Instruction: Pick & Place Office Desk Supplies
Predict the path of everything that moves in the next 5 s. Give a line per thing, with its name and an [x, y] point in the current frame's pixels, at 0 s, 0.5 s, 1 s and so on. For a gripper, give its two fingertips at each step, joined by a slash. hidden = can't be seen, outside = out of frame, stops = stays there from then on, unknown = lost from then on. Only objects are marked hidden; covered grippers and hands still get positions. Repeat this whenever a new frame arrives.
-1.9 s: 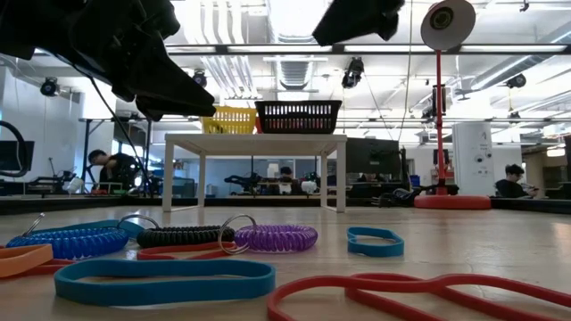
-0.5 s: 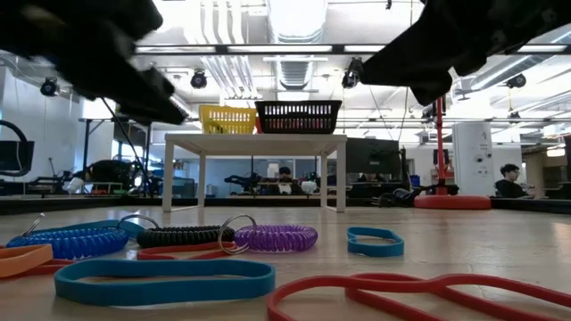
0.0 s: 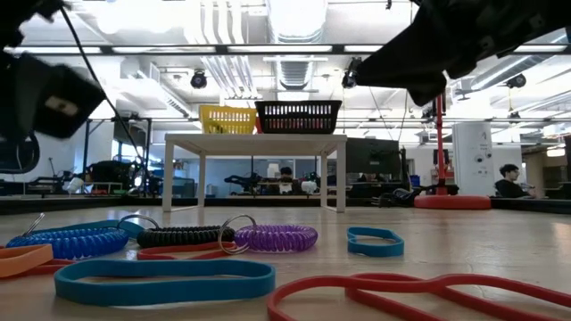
blue coil keychain: [68, 243] [68, 243] [67, 243] [60, 243] [62, 158] [202, 49] [225, 80] [224, 110] hidden hidden hidden
robot's left gripper: [16, 141]/outside [44, 168]/outside [48, 214]/outside [44, 233]/outside [35, 145]/[31, 144] outside [216, 65]/[216, 65] [217, 95]/[218, 95] [216, 112]/[219, 113] [209, 101]/[216, 101] [206, 37]/[212, 32]
robot's right gripper: [355, 76]/[354, 81] [350, 81]/[349, 86] [351, 85]/[350, 89] [351, 84]/[350, 88] [351, 84]/[350, 89] [347, 87]/[347, 92] [342, 89]/[342, 93] stops

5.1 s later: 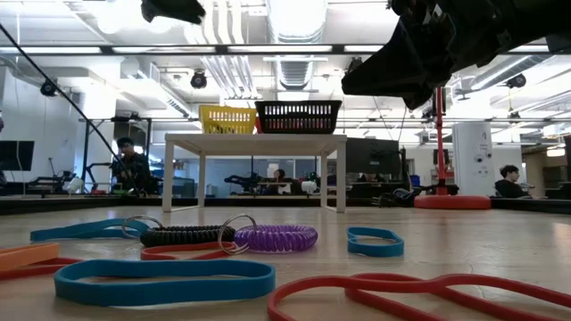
blue rubber band: [375, 242] [375, 242] [375, 242] [374, 241] [340, 202] [257, 106] [279, 91] hidden hidden hidden hidden
robot's left gripper: [202, 25]/[206, 18] [172, 0]/outside [143, 46]/[136, 35] [146, 66]/[141, 55] [147, 66]/[143, 55] [149, 66]/[145, 56] [150, 70]/[147, 60] [149, 78]/[146, 68] [149, 77]/[146, 68] [149, 77]/[146, 68] [152, 75]/[150, 65]
robot's right gripper: [341, 87]/[342, 91] [347, 81]/[346, 86] [363, 118]/[356, 128] [351, 232]/[340, 229] [362, 232]/[362, 232] [244, 88]/[244, 88] [284, 87]/[284, 87] [302, 103]/[303, 102] [305, 74]/[312, 75] [308, 73]/[311, 80] [358, 146]/[341, 160]

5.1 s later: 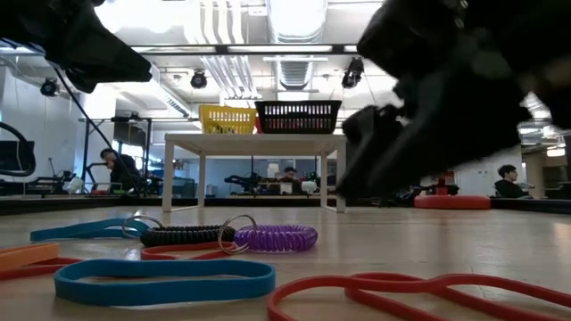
purple coil keychain: [273, 238] [279, 237] [274, 150] [270, 64] [257, 21] [234, 45] [211, 70] [209, 75] [219, 87] hidden hidden
robot's left gripper: [152, 75]/[151, 66] [155, 76]/[154, 66] [157, 76]/[156, 67] [190, 54]/[186, 45] [257, 29]/[247, 3] [262, 1]/outside [242, 43]/[239, 40] [217, 41]/[218, 38] [221, 100]/[223, 99] [235, 122]/[238, 121] [228, 109]/[238, 108]
robot's right gripper: [365, 187]/[338, 191] [326, 250]/[293, 240] [336, 234]/[333, 234] [283, 21]/[282, 23] outside outside [274, 59]/[268, 76] [270, 91]/[271, 103] [263, 94]/[264, 103] [263, 96]/[263, 104] [260, 108]/[261, 115]

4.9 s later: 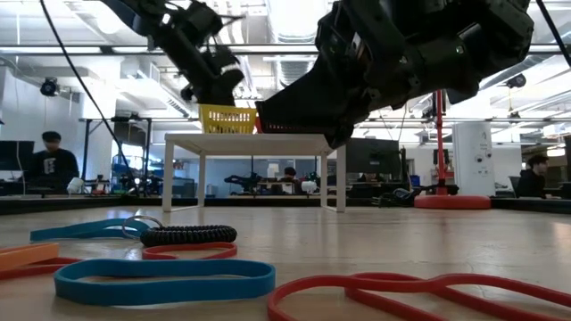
blue rubber band: [90, 229] [90, 229] [90, 229] [90, 229] [90, 229] [95, 229] [121, 185] [188, 80] [196, 78] [198, 78] [211, 85]
robot's left gripper: [230, 117]/[238, 116] [229, 64]/[235, 55] [198, 18]/[188, 5] [95, 127]/[59, 112] [89, 174]/[45, 170] [72, 237]/[42, 242] [95, 176]/[94, 176] [180, 84]/[180, 83] [185, 83]/[185, 83] [186, 83]/[186, 83] [188, 79]/[188, 79]
robot's right gripper: [261, 111]/[262, 118] [260, 110]/[261, 116] [270, 105]/[268, 118] [257, 82]/[255, 102] [256, 83]/[254, 99] [258, 86]/[255, 102] [257, 87]/[254, 101] [238, 79]/[245, 95] [221, 60]/[229, 75] [221, 66]/[228, 78] [223, 72]/[226, 76]

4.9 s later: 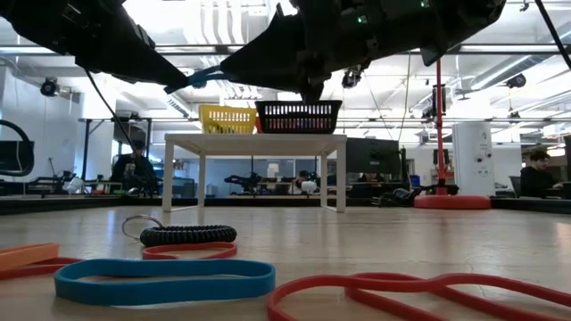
blue rubber band: [200, 78] [253, 111] hidden [294, 89] hidden hidden hidden hidden hidden hidden hidden
robot's left gripper: [187, 82]/[187, 82] [185, 83]/[182, 80] [181, 102]/[173, 96] [185, 99]/[178, 92] [185, 99]/[178, 93] [185, 100]/[178, 93] [186, 98]/[179, 91] stops
robot's right gripper: [222, 70]/[227, 77] [250, 112]/[250, 112] [302, 43]/[302, 43] [306, 88]/[307, 88] [306, 93]/[310, 96] [307, 61]/[314, 69] [306, 36]/[306, 49] [234, 138]/[231, 147] [216, 193]/[202, 204] [213, 200]/[196, 204] [215, 211]/[201, 215]

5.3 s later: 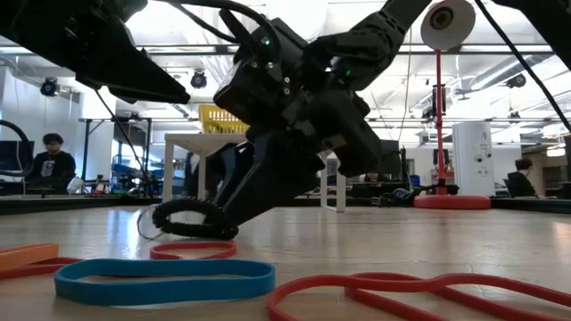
black coil keychain: [191, 219] [217, 216] [212, 221] [208, 225] [243, 218] [260, 163] [242, 90] [242, 93] [233, 92] [228, 68] [234, 103]
robot's left gripper: [189, 99]/[183, 93] [189, 99]/[183, 93] [188, 100]/[183, 93] [191, 105]/[188, 98] [192, 109]/[190, 102] [191, 109]/[188, 100] [225, 70]/[213, 58] [237, 84]/[231, 78] [231, 85]/[230, 84] [224, 47]/[225, 47] [220, 110]/[223, 111]
robot's right gripper: [220, 226]/[210, 226] [238, 229]/[235, 227] [254, 208]/[253, 208] [222, 221]/[210, 218] [259, 240]/[257, 239] [284, 167]/[284, 167] [258, 78]/[258, 79] [255, 78]/[255, 78] [258, 87]/[258, 90] [261, 118]/[265, 124] [255, 125]/[258, 130]

